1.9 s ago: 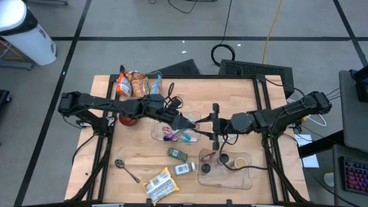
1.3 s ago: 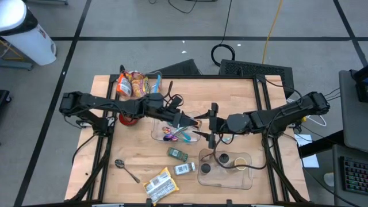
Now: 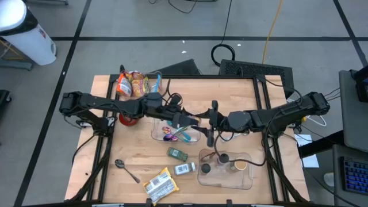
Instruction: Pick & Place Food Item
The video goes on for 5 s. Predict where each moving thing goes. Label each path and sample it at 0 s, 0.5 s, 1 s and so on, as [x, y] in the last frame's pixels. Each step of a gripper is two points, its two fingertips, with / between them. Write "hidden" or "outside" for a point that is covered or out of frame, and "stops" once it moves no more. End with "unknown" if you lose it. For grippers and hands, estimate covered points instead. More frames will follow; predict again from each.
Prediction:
small spice jar with brown lid: [195, 121] [196, 112] [197, 103] [197, 94] [197, 95] [197, 96] [194, 98] [191, 99] stops
robot's left gripper: [198, 118]/[199, 122] [199, 112]/[199, 117] [200, 105]/[198, 111] [196, 102]/[192, 110] [191, 93]/[190, 103] [190, 89]/[191, 99] [192, 91]/[192, 101] [193, 93]/[193, 102] [193, 95]/[192, 101] stops
robot's right gripper: [191, 126]/[193, 117] [191, 119]/[193, 111] [191, 110]/[193, 103] [193, 100]/[195, 94] [193, 101]/[195, 94] [193, 102]/[194, 95] [191, 104]/[191, 98] [188, 106]/[188, 100] stops

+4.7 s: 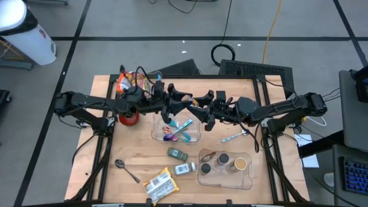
small spice jar with brown lid: [190, 101] [191, 101] [189, 100] [186, 105] [182, 108] [182, 105] [184, 103] [186, 102] [187, 101] [178, 103] [175, 100]
robot's left gripper: [193, 96]/[192, 102] [195, 96]/[195, 103] [193, 94]/[193, 102] [190, 100]/[190, 107] [186, 103]/[187, 111] [187, 100]/[188, 108] [189, 99]/[190, 107] [195, 99]/[195, 107] [194, 98]/[195, 106] [183, 100]/[184, 108] [181, 97]/[182, 106]
robot's right gripper: [187, 107]/[188, 100] [189, 106]/[190, 99] [189, 107]/[188, 100] [189, 119]/[187, 109] [192, 114]/[190, 109] [190, 110]/[190, 105] [190, 107]/[189, 105] [187, 110]/[187, 108] [187, 109]/[187, 108] [189, 107]/[188, 106] [185, 106]/[185, 105]

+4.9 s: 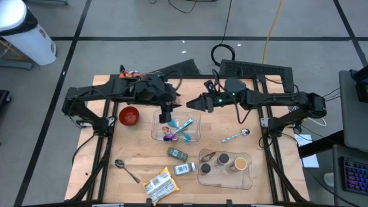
small spice jar with brown lid: [175, 100] hidden hidden hidden hidden hidden hidden hidden hidden hidden [179, 116]
robot's left gripper: [180, 96]/[181, 105] [183, 100]/[183, 109] [184, 100]/[184, 109] [187, 100]/[188, 108] [188, 98]/[188, 106] [187, 98]/[188, 107] [187, 98]/[188, 106] [188, 97]/[188, 106] [189, 96]/[189, 106] [189, 100]/[189, 110] [185, 106]/[185, 117]
robot's right gripper: [187, 105]/[186, 104] [181, 105]/[181, 104] [180, 102]/[180, 101] [180, 103]/[181, 102] [180, 103]/[181, 103] [180, 104]/[181, 103] [180, 104]/[181, 104] [180, 104]/[181, 104] [180, 105]/[181, 105] [181, 109]/[181, 109] [182, 113]/[182, 113]

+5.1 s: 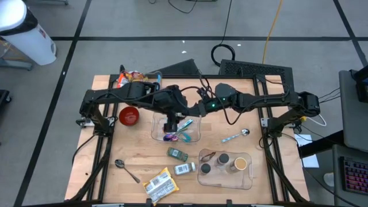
small spice jar with brown lid: [179, 116] [183, 126] [187, 136] [200, 144] hidden hidden hidden hidden hidden hidden [213, 169]
robot's left gripper: [184, 107]/[184, 118] [186, 112]/[185, 123] [180, 100]/[181, 111] [180, 100]/[182, 111] [180, 103]/[182, 114] [180, 104]/[181, 115] [174, 118]/[174, 129] [170, 131]/[169, 143] [169, 134]/[167, 146] [169, 134]/[167, 146] [177, 133]/[175, 145]
robot's right gripper: [182, 113]/[182, 113] [183, 115]/[183, 114] [187, 133]/[186, 130] [202, 146]/[200, 140] [215, 162]/[213, 154] [217, 176]/[215, 169] [216, 179]/[214, 172] [214, 176]/[213, 169] [215, 174]/[214, 165] [216, 174]/[215, 165] [204, 155]/[206, 145]

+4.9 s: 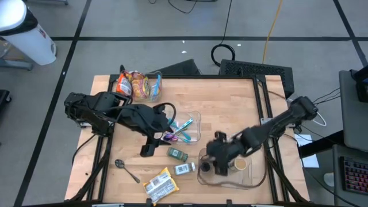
robot's left gripper: [173, 133]/[171, 145] [195, 117]/[193, 130] [194, 102]/[195, 112] [158, 104]/[159, 112] [166, 125]/[167, 132] [158, 139]/[158, 146] [164, 131]/[164, 139] [167, 129]/[167, 136] stops
robot's right gripper: [210, 163]/[210, 153] [206, 124]/[207, 114] [211, 117]/[212, 107] [208, 119]/[210, 110] [203, 113]/[204, 104] [204, 122]/[206, 111] [237, 134]/[234, 125] [239, 141]/[236, 133] [240, 142]/[237, 134] [237, 139]/[235, 131] [236, 138]/[235, 132]

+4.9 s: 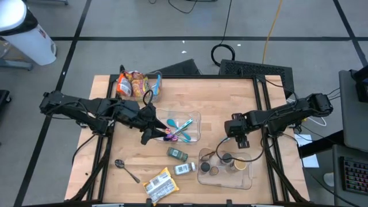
spoon with light blue patterned handle: [236, 136] [236, 136] [236, 137] [236, 134] [229, 118] [213, 97] [208, 91] [202, 85] [201, 89] [200, 93] [196, 90]
robot's left gripper: [167, 128]/[167, 135] [167, 128]/[167, 135] [167, 128]/[167, 135] [167, 128]/[167, 135] [169, 127]/[169, 135] [177, 107]/[176, 108] [194, 102]/[190, 97] [194, 107]/[191, 103] [194, 103]/[191, 99] [195, 99]/[193, 95] [195, 103]/[192, 99]
robot's right gripper: [236, 137]/[235, 131] [236, 138]/[235, 132] [238, 139]/[236, 133] [238, 135]/[237, 134] [231, 122]/[231, 122] [212, 94]/[212, 94] [200, 92]/[200, 92] [201, 86]/[201, 86] [202, 87]/[202, 86] [197, 93]/[198, 93] [194, 89]/[194, 88]

